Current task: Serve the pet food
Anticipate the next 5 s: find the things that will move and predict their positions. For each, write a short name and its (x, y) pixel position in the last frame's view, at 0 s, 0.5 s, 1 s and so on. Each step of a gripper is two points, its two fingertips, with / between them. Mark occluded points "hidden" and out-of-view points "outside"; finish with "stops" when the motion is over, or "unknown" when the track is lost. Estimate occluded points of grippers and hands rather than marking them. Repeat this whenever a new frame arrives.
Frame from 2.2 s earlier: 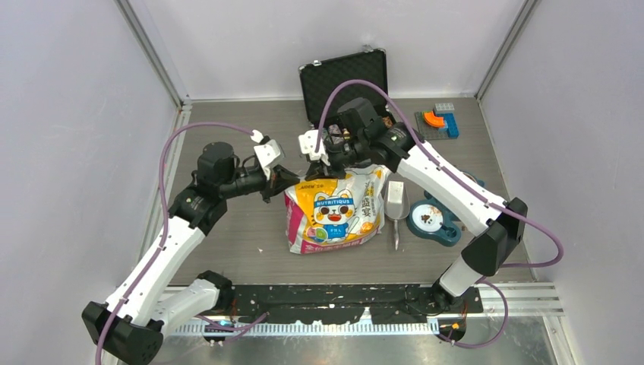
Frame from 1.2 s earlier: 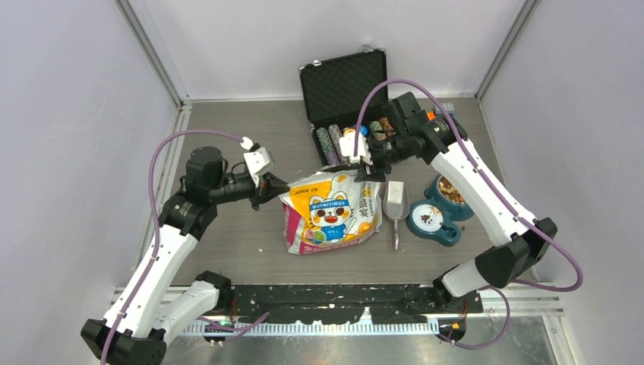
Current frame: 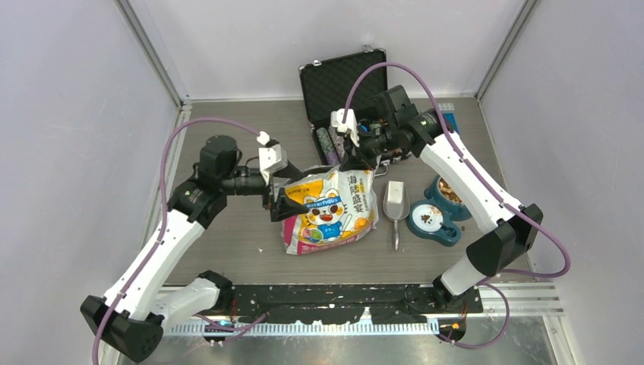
robot's left gripper: (304, 176)/(309, 208) (318, 162)/(323, 193) (325, 173)/(329, 200) (327, 189)/(327, 190) stops
robot's right gripper: (339, 169)/(339, 169) (340, 173)/(340, 173) (340, 174)/(340, 174) (345, 178)/(346, 175) (361, 196)/(357, 169) (352, 189)/(350, 168) (350, 182)/(350, 179) (354, 184)/(354, 184) (362, 185)/(362, 177) (358, 182)/(359, 172) (347, 183)/(347, 183)

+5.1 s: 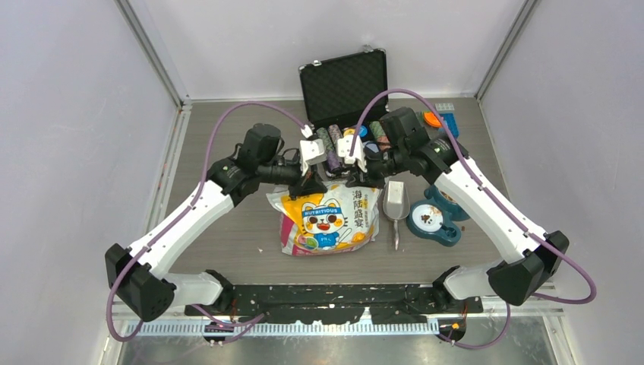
colorful pet food bag: (327, 218) (329, 214) (333, 210) (336, 208) (341, 207) (348, 206) stops
robot's left gripper: (327, 188)/(327, 189) (318, 180)/(318, 180) (295, 172)/(295, 172) (288, 167)/(288, 168) (263, 160)/(263, 160) (270, 156)/(289, 180) (306, 149)/(316, 179) (326, 153)/(330, 182) (330, 163)/(331, 176) (330, 172)/(330, 173) (328, 177)/(328, 177)
robot's right gripper: (347, 183)/(347, 183) (356, 177)/(356, 177) (370, 172)/(370, 171) (383, 173)/(383, 172) (399, 175)/(399, 175) (397, 177)/(397, 174) (362, 179)/(363, 154) (336, 168)/(336, 166) (336, 172)/(336, 171) (342, 184)/(340, 167) (342, 178)/(342, 170)

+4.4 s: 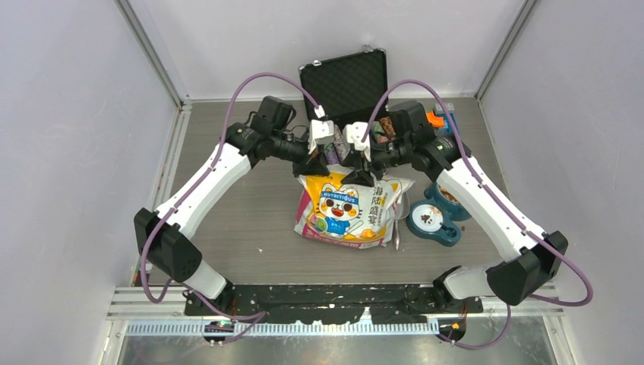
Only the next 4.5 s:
colorful pet food bag: (348, 206) (347, 207) (346, 208) (347, 208) (338, 205) (321, 200) stops
robot's left gripper: (330, 172)/(330, 173) (329, 175)/(329, 176) (326, 179)/(326, 179) (317, 169)/(317, 170) (304, 171)/(304, 171) (281, 165)/(282, 166) (273, 151)/(287, 174) (230, 136)/(262, 145) (180, 140)/(212, 126) (174, 155)/(201, 135)
robot's right gripper: (341, 182)/(340, 167) (342, 180)/(341, 169) (340, 176)/(340, 175) (348, 170)/(348, 170) (371, 171)/(371, 171) (393, 180)/(397, 165) (379, 176)/(384, 155) (382, 149)/(406, 125) (488, 110)/(519, 128) (498, 138)/(525, 160)

